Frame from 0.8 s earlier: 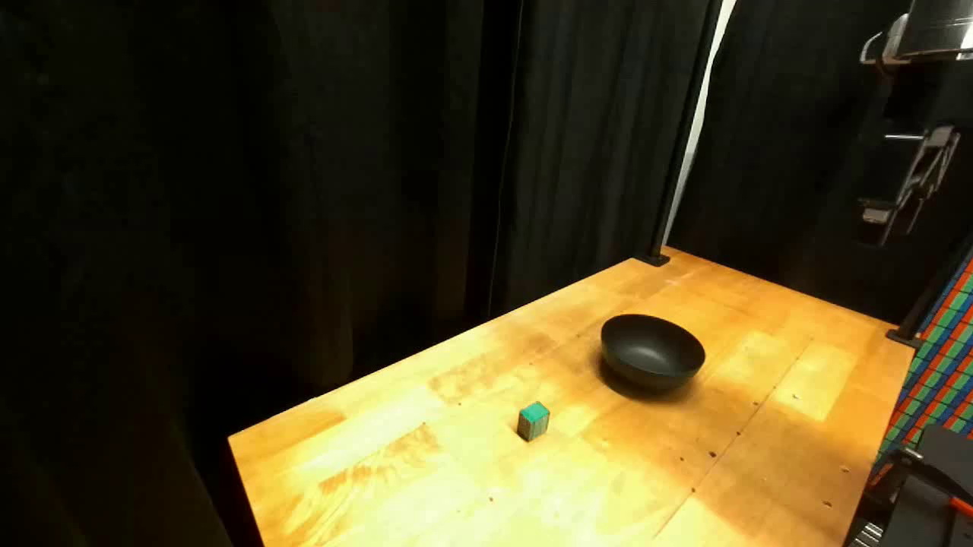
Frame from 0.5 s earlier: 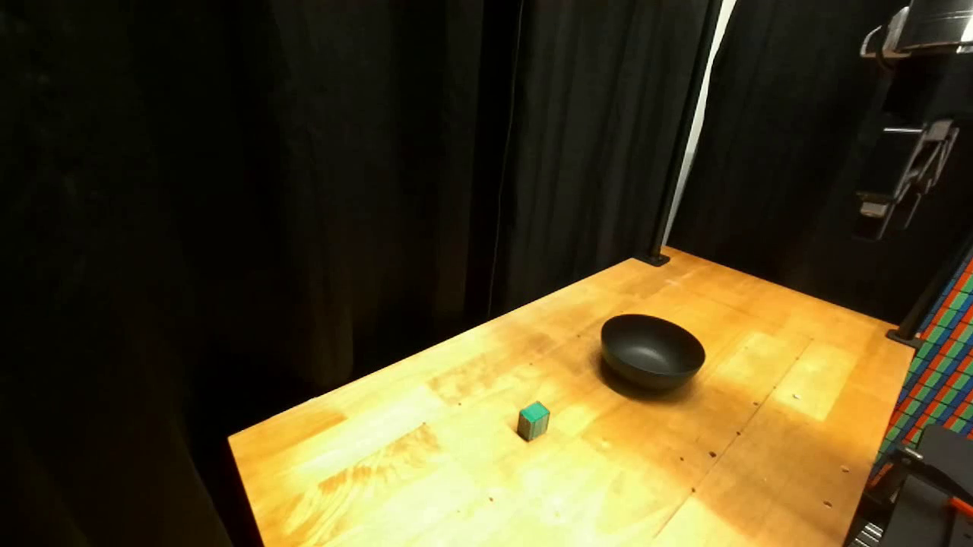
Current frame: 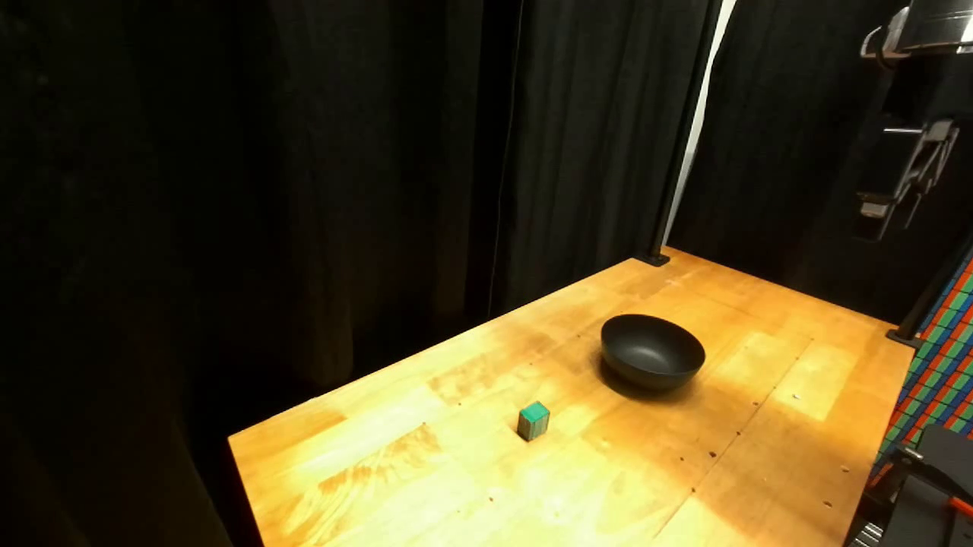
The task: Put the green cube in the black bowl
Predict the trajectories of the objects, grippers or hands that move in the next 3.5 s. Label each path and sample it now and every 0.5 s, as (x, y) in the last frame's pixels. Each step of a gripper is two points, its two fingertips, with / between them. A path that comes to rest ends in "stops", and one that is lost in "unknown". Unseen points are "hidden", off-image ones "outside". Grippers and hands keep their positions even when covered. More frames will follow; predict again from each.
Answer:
green cube: (534, 421) (534, 421) (534, 421) (534, 421) (535, 420) (544, 410) (596, 349) (640, 298)
gripper: (892, 226)/(866, 239) (782, 279)/(752, 302) (659, 367)/(621, 397) (587, 406)/(546, 438) (552, 407)/(513, 437) (550, 411)/(531, 425) (599, 326)/(578, 337) (668, 302)/(639, 316)

